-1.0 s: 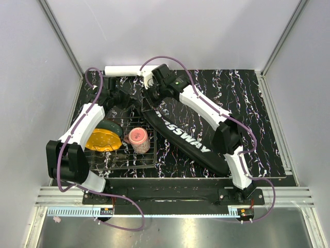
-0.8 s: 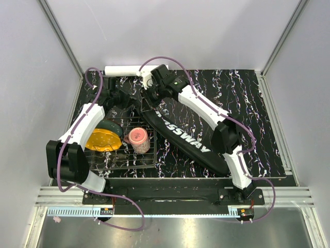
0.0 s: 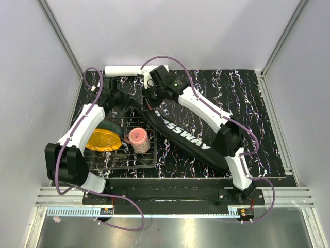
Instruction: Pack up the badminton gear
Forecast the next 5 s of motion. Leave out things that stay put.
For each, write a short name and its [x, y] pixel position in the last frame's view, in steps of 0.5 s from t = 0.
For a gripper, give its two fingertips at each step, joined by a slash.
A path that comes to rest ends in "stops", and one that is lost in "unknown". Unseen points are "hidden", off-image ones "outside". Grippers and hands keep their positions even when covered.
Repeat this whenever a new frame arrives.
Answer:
black Crossway racket bag: [176, 133] [174, 130] [173, 129] [175, 133] [175, 133] [175, 133] [175, 133] [173, 131] [163, 124] [155, 117] [154, 113]
robot's left gripper: [132, 100]/[133, 100] [130, 99]/[130, 99] [125, 93]/[125, 93] [131, 98]/[131, 98] [132, 98]/[132, 98] [132, 98]/[132, 98] [132, 98]/[132, 98] [129, 97]/[129, 96] [117, 90]/[118, 89] [101, 85]/[101, 84] [100, 86]/[101, 86]
robot's right gripper: [143, 110]/[143, 110] [149, 114]/[149, 114] [156, 119]/[157, 119] [144, 107]/[146, 105] [142, 109]/[143, 108] [141, 112]/[142, 111] [141, 112]/[141, 112] [145, 112]/[145, 112] [168, 133]/[168, 133] [200, 143]/[200, 143] [207, 140]/[207, 140]

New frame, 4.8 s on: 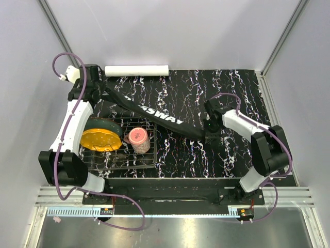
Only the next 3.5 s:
black Crossway racket bag: [153, 115] [157, 109] [189, 115] [188, 110] [188, 101] [185, 99] [181, 98] [180, 98]
robot's left gripper: [100, 86]/[100, 85] [109, 84]/[110, 83] [156, 83]/[157, 82] [157, 84]/[157, 83] [150, 89]/[150, 88] [154, 105]/[156, 100] [149, 109]/[155, 103] [135, 92]/[143, 93]
robot's right gripper: [208, 142]/[208, 142] [212, 133]/[214, 134] [197, 123]/[209, 127] [194, 135]/[210, 131] [204, 113]/[208, 109] [210, 101]/[221, 95] [208, 102]/[222, 96] [208, 112]/[225, 113]

